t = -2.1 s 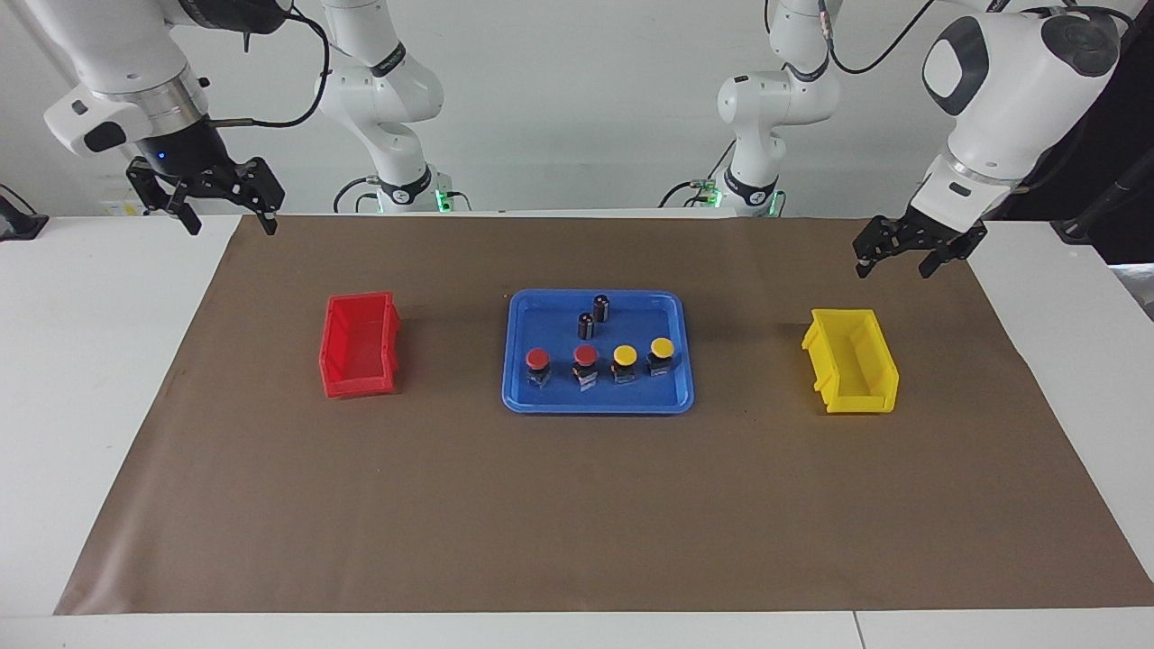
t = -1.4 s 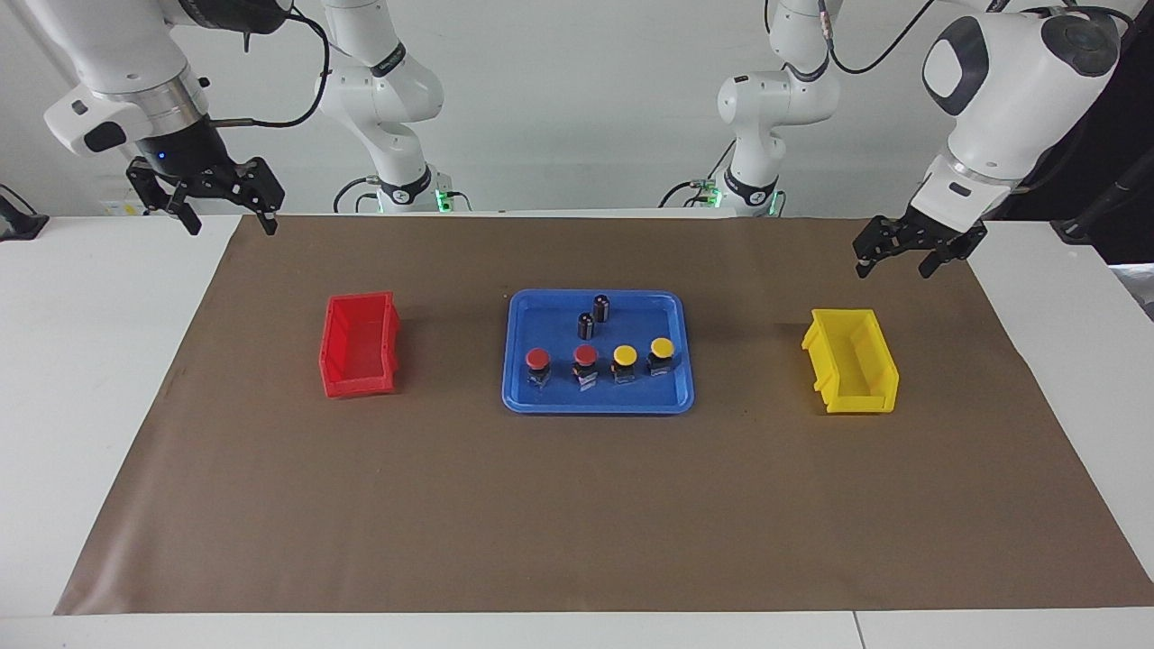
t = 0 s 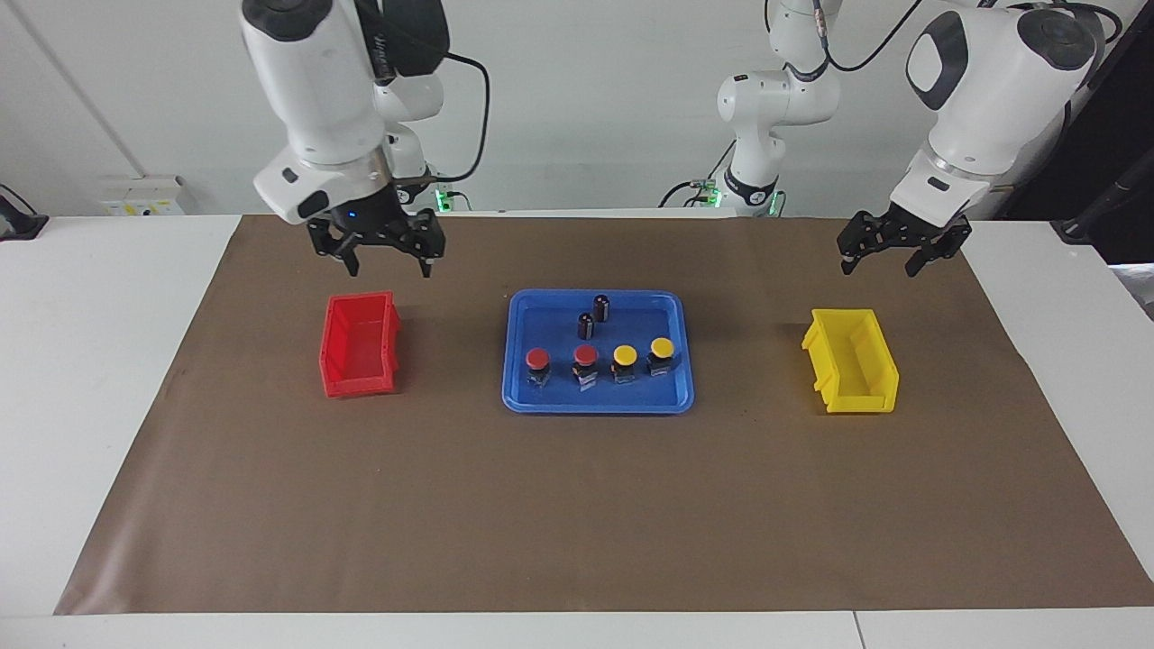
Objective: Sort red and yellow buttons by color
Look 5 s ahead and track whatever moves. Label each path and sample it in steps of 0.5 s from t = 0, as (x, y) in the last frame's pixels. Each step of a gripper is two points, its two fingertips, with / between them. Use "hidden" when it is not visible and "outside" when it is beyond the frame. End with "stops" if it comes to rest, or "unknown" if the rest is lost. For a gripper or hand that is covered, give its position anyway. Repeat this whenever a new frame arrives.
red push button: (537, 366) (537, 366) (537, 366) (537, 366) (537, 366) (537, 367) (508, 356) (415, 312) (354, 302) (349, 316) (352, 323)
robot's left gripper: (849, 270)/(909, 271) (861, 271)/(919, 270) (862, 272)/(920, 271) (873, 276)/(930, 273) (874, 279)/(931, 276) (872, 282)/(929, 279) (813, 301)/(865, 292) (665, 332)/(705, 323) (647, 345)/(688, 339) (647, 348)/(687, 343) (647, 353)/(683, 349)
robot's right gripper: (357, 271)/(424, 273) (482, 334)/(540, 337) (499, 350)/(551, 352) (513, 359)/(559, 360) (516, 364)/(556, 365) (526, 366)/(554, 366) (509, 364)/(533, 364) (393, 305)/(419, 303) (339, 298)/(363, 295) (340, 315)/(363, 310) (340, 324)/(362, 319)

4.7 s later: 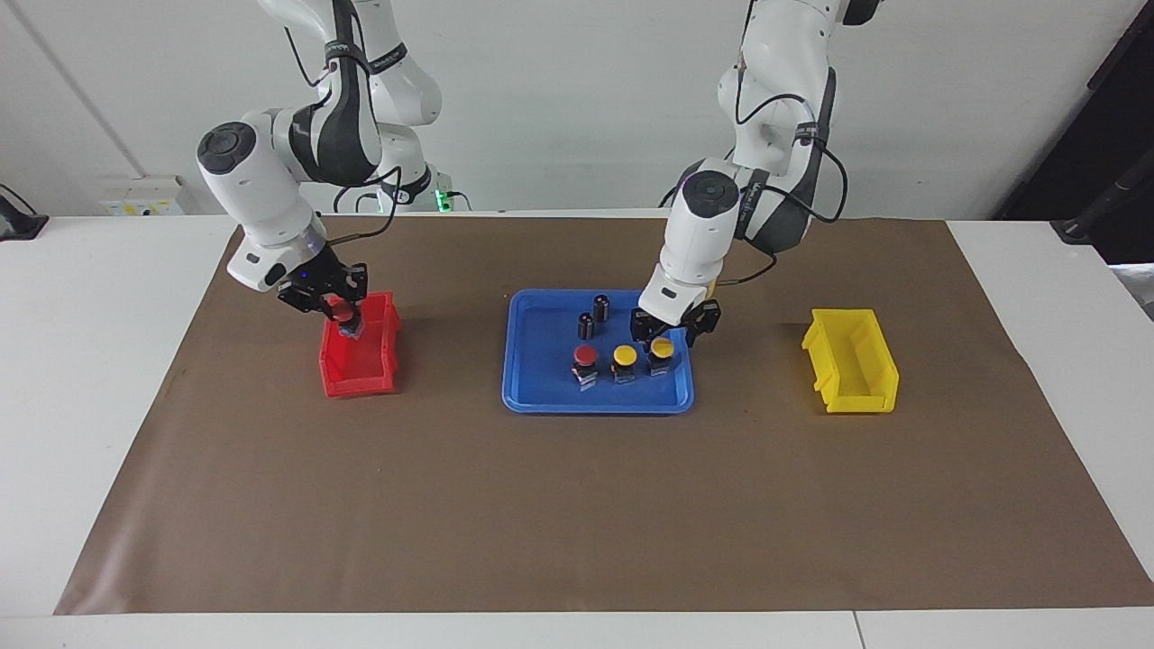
yellow push button: (660, 355) (662, 357) (682, 323) (862, 303) (892, 319) (873, 329) (856, 337) (847, 341) stops
robot's left gripper: (646, 350)/(686, 345) (654, 355)/(675, 351) (674, 320)/(696, 315) (858, 299)/(882, 294) (894, 315)/(918, 314) (866, 325)/(889, 325) (854, 335)/(876, 335) (841, 340)/(863, 339) (838, 339)/(864, 338) (847, 330)/(877, 328) (889, 251)/(948, 249)
robot's right gripper: (334, 318)/(357, 313) (343, 325)/(364, 320) (348, 323)/(369, 318) (349, 323)/(370, 318) (348, 321)/(370, 316) (344, 322)/(373, 315) (340, 322)/(369, 315) (376, 318)/(415, 311) (472, 319)/(513, 317) (544, 331)/(584, 330) (562, 351)/(599, 349)

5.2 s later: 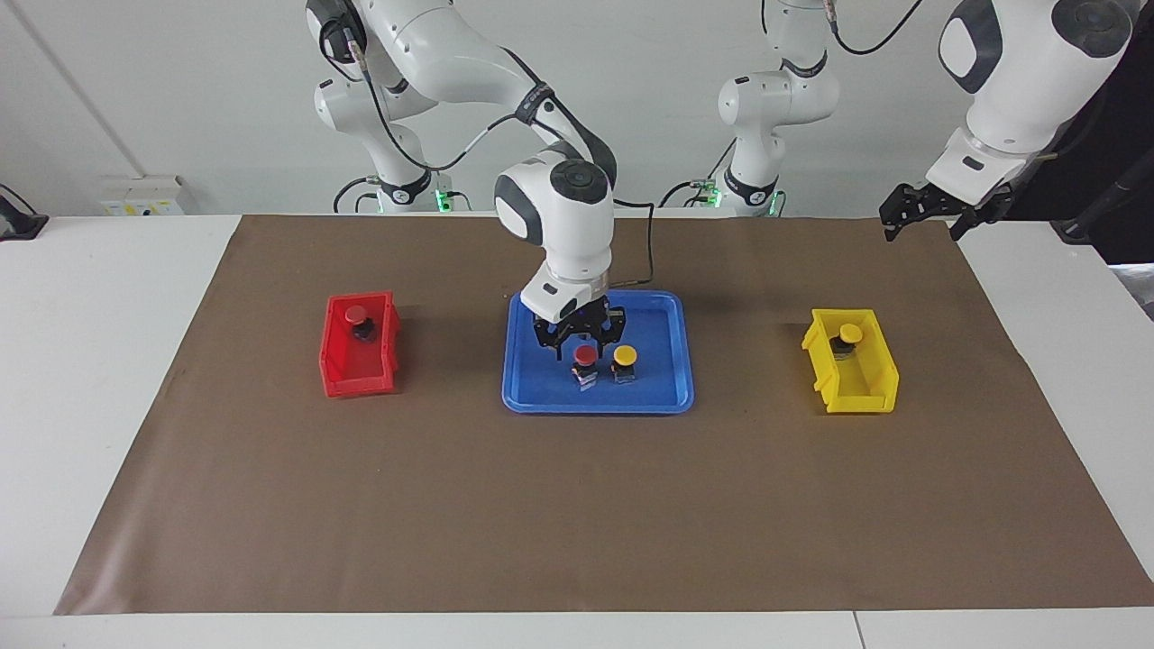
red push button: (584, 366) (584, 366) (584, 366) (584, 368) (467, 344) (393, 344) (355, 352) stops
yellow push button: (624, 362) (624, 362) (624, 362) (624, 362) (624, 362) (624, 362) (624, 362) (624, 364) (626, 364) (701, 329) (831, 332)
robot's left gripper: (893, 236)/(954, 235) (880, 230)/(939, 233) (881, 232)/(940, 235) (872, 244)/(929, 245) (710, 282)/(761, 278) (608, 327)/(654, 321) (599, 365)/(635, 359) (611, 368)/(631, 364) (614, 368)/(634, 363) (690, 326)/(712, 320) (830, 328)/(852, 323)
robot's right gripper: (560, 358)/(597, 357) (564, 362)/(600, 360) (567, 362)/(598, 360) (571, 365)/(594, 363) (447, 338)/(474, 338) (341, 329)/(368, 327) (338, 347)/(363, 345) (339, 354)/(363, 351) (346, 358)/(369, 355) (341, 357)/(374, 352) (335, 351)/(369, 346)

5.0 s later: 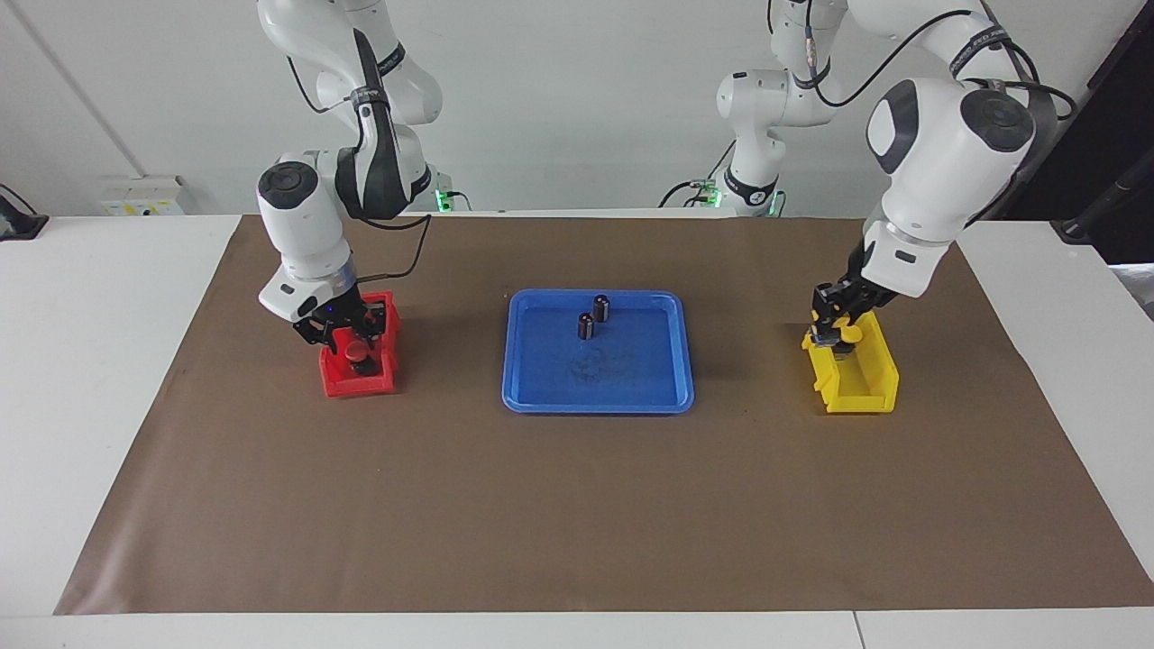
yellow push button: (829, 332) (862, 338) (864, 349) (863, 358) (860, 367) (858, 377) stops
robot's left gripper: (826, 328)/(848, 322) (861, 334)/(882, 329) (862, 347)/(882, 342) (861, 356)/(881, 351) (858, 365)/(876, 359) (853, 379)/(871, 374) (853, 383)/(870, 377) (853, 382)/(871, 376) (852, 380)/(870, 375) (850, 379)/(872, 372) (856, 370)/(880, 363)
robot's right gripper: (335, 352)/(370, 347) (298, 318)/(352, 312) (247, 241)/(317, 237) (212, 223)/(284, 223) (214, 227)/(285, 226) stops

